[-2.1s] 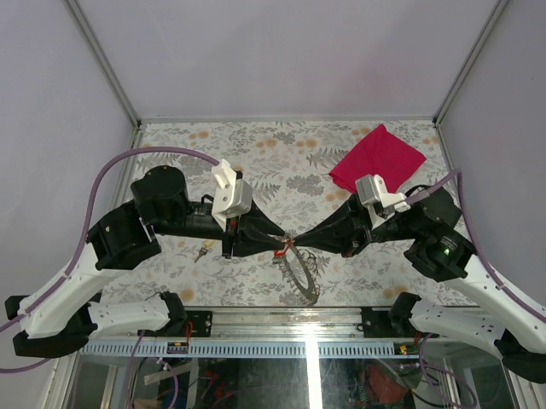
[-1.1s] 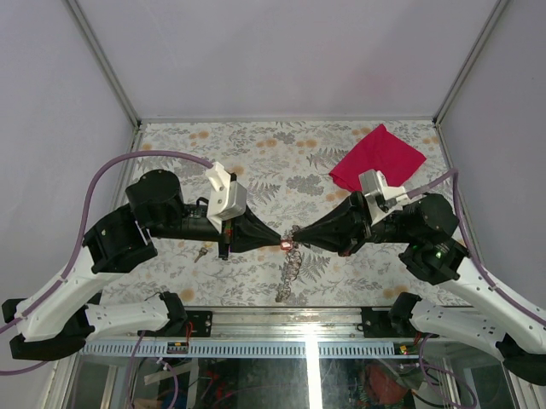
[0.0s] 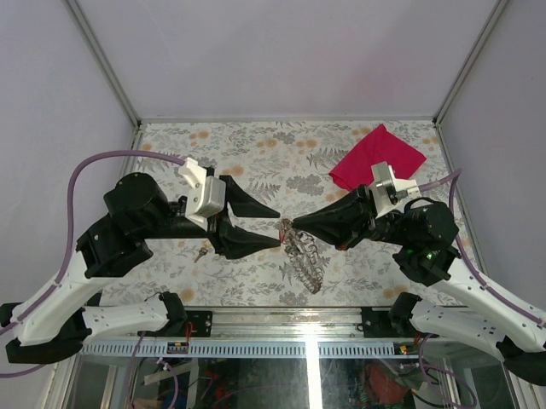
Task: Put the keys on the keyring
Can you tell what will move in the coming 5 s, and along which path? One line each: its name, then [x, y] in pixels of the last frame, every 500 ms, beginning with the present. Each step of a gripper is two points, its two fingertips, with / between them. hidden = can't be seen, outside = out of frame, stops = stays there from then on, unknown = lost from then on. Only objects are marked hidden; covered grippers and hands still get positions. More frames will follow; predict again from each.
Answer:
metal ring plate with keyrings: [302, 256] [299, 255] [291, 248] [291, 251] [281, 251] [277, 253] [281, 259] [286, 258] stops
robot's left gripper: [282, 216]/[282, 240] [290, 217]/[291, 233] [291, 222]/[291, 223] [289, 224]/[289, 225] [281, 225]/[281, 226] [280, 230]/[280, 231] [277, 231]/[278, 234] [274, 228]/[276, 237] [278, 234]/[279, 241] [278, 237]/[278, 238] [279, 234]/[280, 235]
robot's right gripper: [294, 221]/[294, 221] [294, 221]/[294, 221] [293, 218]/[293, 218] [298, 224]/[298, 213] [290, 230]/[291, 218] [283, 231]/[285, 220] [280, 231]/[280, 231] [280, 233]/[280, 233] [283, 234]/[283, 234] [283, 232]/[283, 232] [285, 225]/[285, 225]

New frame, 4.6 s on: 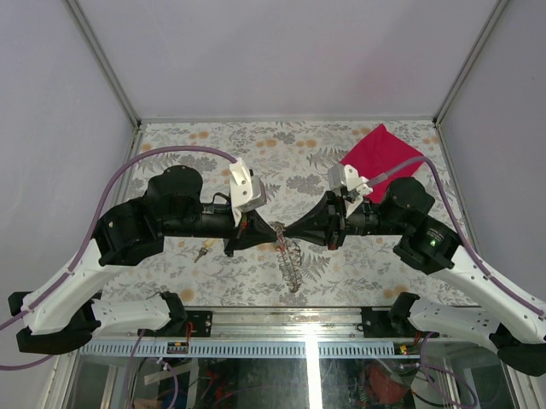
metal ring plate with keyrings: [288, 257] [288, 255] [281, 248] [285, 251] [289, 254] [291, 258] [290, 262] [286, 265] [285, 268] stops
key with red tag: [281, 245] [282, 239] [282, 234] [285, 234] [287, 235] [287, 236] [283, 244] [280, 250] [276, 254] stops
robot's left gripper: [278, 236]/[278, 237] [280, 233]/[280, 234] [279, 229]/[280, 233] [272, 207]/[278, 233] [286, 216]/[289, 226] [289, 221]/[289, 222] [286, 229]/[286, 230] [279, 241]/[280, 242] [279, 245]/[279, 246] stops
robot's right gripper: [284, 231]/[284, 231] [284, 222]/[284, 222] [285, 215]/[285, 215] [287, 218]/[287, 218] [290, 220]/[290, 220] [290, 219]/[290, 219] [299, 226]/[300, 217] [287, 243]/[287, 234] [283, 247]/[283, 239] [280, 248]/[279, 239] [280, 247]/[280, 245]

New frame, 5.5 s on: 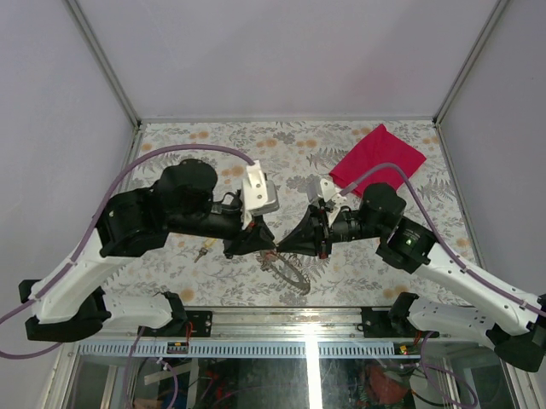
metal ring plate with keyrings: [288, 270] [284, 262] [286, 259] [287, 256] [288, 253] [287, 254] [287, 254] [289, 254] [288, 255] [288, 253] [282, 253]
key with red tag: [272, 254] [272, 245] [275, 242] [278, 239] [280, 236] [279, 237] [281, 238] [285, 240] [280, 243] [276, 245] [273, 244]
robot's left gripper: [275, 240]/[276, 245] [274, 233]/[275, 237] [274, 226]/[274, 229] [277, 221]/[277, 223] [272, 217]/[275, 226] [282, 220]/[283, 225] [285, 224]/[285, 225] [286, 228]/[287, 229] [289, 226]/[289, 226] [282, 237]/[282, 238] [277, 233]/[278, 233]
robot's right gripper: [277, 248]/[277, 248] [277, 234]/[277, 234] [281, 223]/[281, 223] [281, 223]/[281, 223] [283, 224]/[283, 224] [284, 223]/[284, 223] [285, 223]/[285, 223] [294, 230]/[295, 223] [312, 222]/[314, 214] [324, 220]/[327, 212] [327, 224]/[331, 215]

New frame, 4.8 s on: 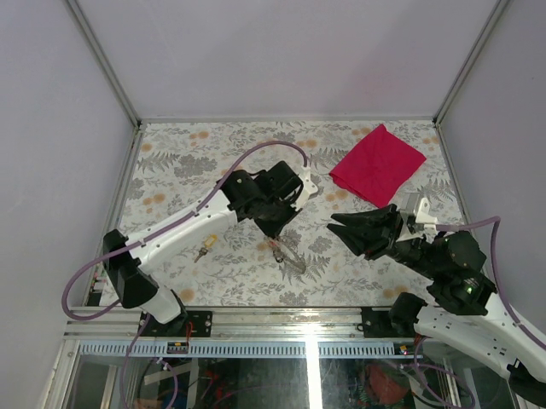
metal ring plate with keyrings: [286, 252] [278, 255] [281, 259] [285, 261] [287, 262] [286, 261] [290, 254] [296, 242] [296, 241] [290, 239] [285, 219]
key with red tag: [274, 244] [273, 246] [281, 247] [289, 252] [292, 252] [283, 250] [283, 244] [288, 236] [288, 235] [295, 232] [295, 229]
robot's left gripper: [277, 233]/[277, 233] [279, 237]/[280, 237] [288, 236]/[288, 236] [300, 238]/[300, 239] [303, 240]/[303, 241] [291, 242]/[291, 242] [287, 234]/[287, 234] [292, 224]/[292, 224] [291, 223]/[292, 224] [281, 203]/[289, 207] [256, 175]/[270, 183]
robot's right gripper: [327, 223]/[330, 215] [325, 231]/[332, 221] [323, 240]/[332, 231] [329, 235]/[340, 229] [333, 239]/[345, 233] [318, 250]/[325, 241] [299, 256]/[316, 238] [292, 252]/[309, 239] [296, 245]/[299, 242] [300, 238]/[300, 238] [297, 216]/[297, 215]

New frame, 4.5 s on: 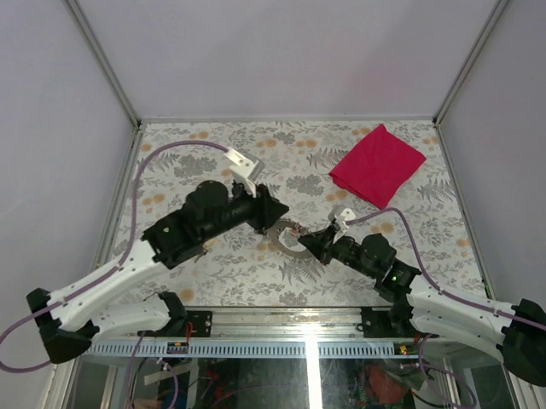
metal ring plate with keyrings: [290, 239] [285, 218] [288, 220] [290, 240] [287, 241] [294, 236] [310, 244] [322, 248] [325, 252] [326, 252] [317, 234]
key with red tag: [295, 232] [295, 229] [291, 232] [303, 246] [295, 240] [281, 231] [293, 234] [303, 241] [304, 245] [304, 246] [295, 231]
robot's left gripper: [280, 201]/[287, 205] [256, 174]/[270, 184] [256, 187]/[271, 215] [261, 206]/[269, 241] [263, 210]/[271, 243] [221, 197]/[242, 217] [247, 211]/[264, 229] [280, 224]/[289, 249] [299, 234]/[301, 253] [303, 247]/[303, 252] [298, 236]/[299, 240]
robot's right gripper: [300, 237]/[300, 237] [296, 215]/[296, 214] [300, 222]/[300, 221] [304, 237]/[304, 236] [303, 230]/[303, 229] [294, 235]/[295, 234] [312, 234]/[313, 234] [327, 239]/[328, 238] [327, 244]/[327, 243] [327, 243]/[327, 242] [332, 238]/[337, 221]

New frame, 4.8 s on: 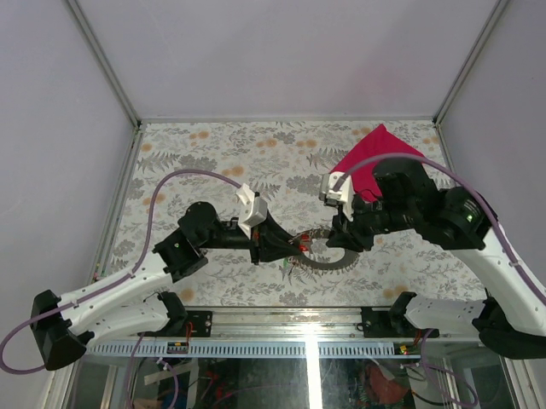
metal ring plate with keyrings: [325, 251] [301, 200] [277, 150] [284, 164] [303, 174] [316, 171] [319, 170] [320, 172] [319, 174] stops
key with red tag: [305, 244] [276, 205] [248, 167] [256, 179] hidden hidden hidden hidden hidden hidden hidden
robot's left gripper: [303, 244]/[303, 249] [284, 213]/[287, 217] [246, 141]/[251, 144] [262, 178]/[266, 181] [288, 183]/[292, 187] [294, 182]/[297, 186] [296, 182]/[300, 185] [296, 185]/[300, 189] [295, 189]/[299, 192] stops
robot's right gripper: [327, 244]/[328, 237] [344, 222]/[353, 206] [349, 210]/[360, 196] [350, 217]/[360, 204] [327, 222]/[333, 210] [322, 206]/[326, 199] [309, 198]/[314, 190] [305, 190]/[309, 183] [302, 190]/[305, 183] [307, 183]/[307, 183] [309, 182]/[309, 182]

